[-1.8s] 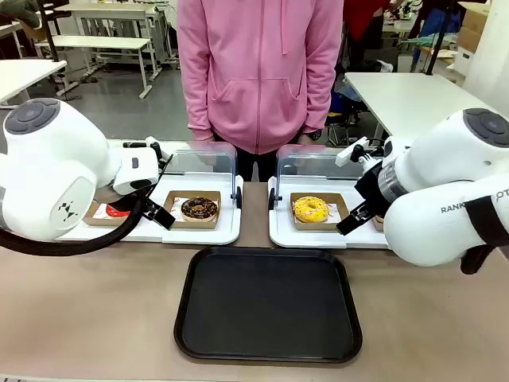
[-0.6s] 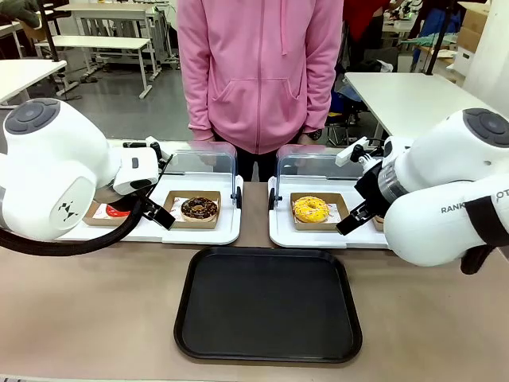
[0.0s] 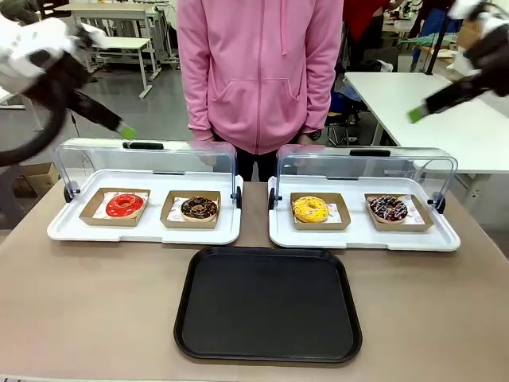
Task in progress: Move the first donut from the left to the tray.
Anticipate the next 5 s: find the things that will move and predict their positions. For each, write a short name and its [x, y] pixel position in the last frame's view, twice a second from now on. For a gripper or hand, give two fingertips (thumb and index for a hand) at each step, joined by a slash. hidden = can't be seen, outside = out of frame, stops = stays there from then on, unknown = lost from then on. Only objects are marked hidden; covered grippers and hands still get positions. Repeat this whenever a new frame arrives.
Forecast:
robot's left gripper: [136, 140]/[116, 128] [59, 137]/[57, 122] [15, 150]/[19, 135] [16, 151]/[20, 136] outside/[5, 129] outside/[0, 125] stops
robot's right gripper: [428, 112]/[399, 119] [506, 129]/[497, 141] [504, 149]/[499, 168] [507, 152]/[503, 170] outside outside stops

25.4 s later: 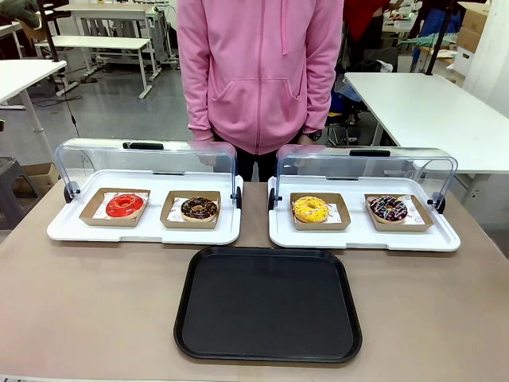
hand on the left: [216, 162]/[210, 166] [215, 162]/[209, 166] [187, 142]/[185, 149] [129, 119]/[125, 137] [111, 123]/[105, 144] stops
hand on the right: [296, 162]/[300, 168] [296, 163]/[300, 169] [294, 164]/[298, 170] [290, 165]/[294, 170] [285, 164]/[289, 170] [272, 161]/[276, 167] [278, 161]/[281, 167] [288, 163]/[292, 169] [299, 164]/[303, 170] stops
robot's left gripper: outside/[1, 126] outside/[1, 126] outside/[1, 126] outside/[1, 126] outside/[1, 126] outside/[1, 126] outside/[1, 126] outside/[2, 127] [11, 160]/[32, 141] [52, 189]/[68, 164] [74, 215]/[87, 189]

